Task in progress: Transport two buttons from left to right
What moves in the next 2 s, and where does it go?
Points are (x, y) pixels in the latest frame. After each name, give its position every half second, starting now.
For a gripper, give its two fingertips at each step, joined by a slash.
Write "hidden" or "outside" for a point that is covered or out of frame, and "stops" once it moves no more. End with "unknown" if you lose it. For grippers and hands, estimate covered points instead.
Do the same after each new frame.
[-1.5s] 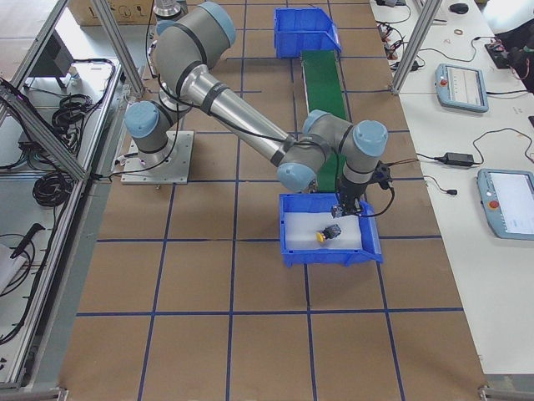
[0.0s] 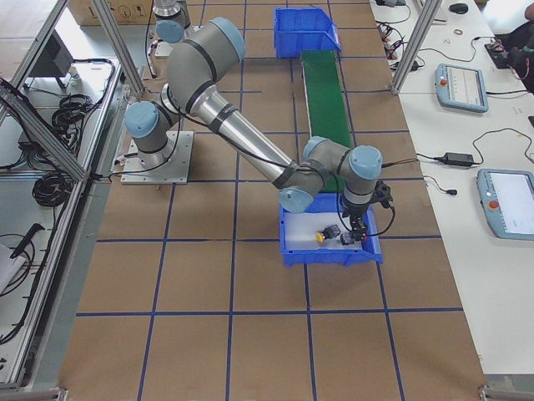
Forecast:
robot gripper: (357, 241)/(355, 234) (343, 206)/(342, 197) (328, 165)/(329, 155) (315, 115)/(316, 106) (304, 80)/(305, 72)

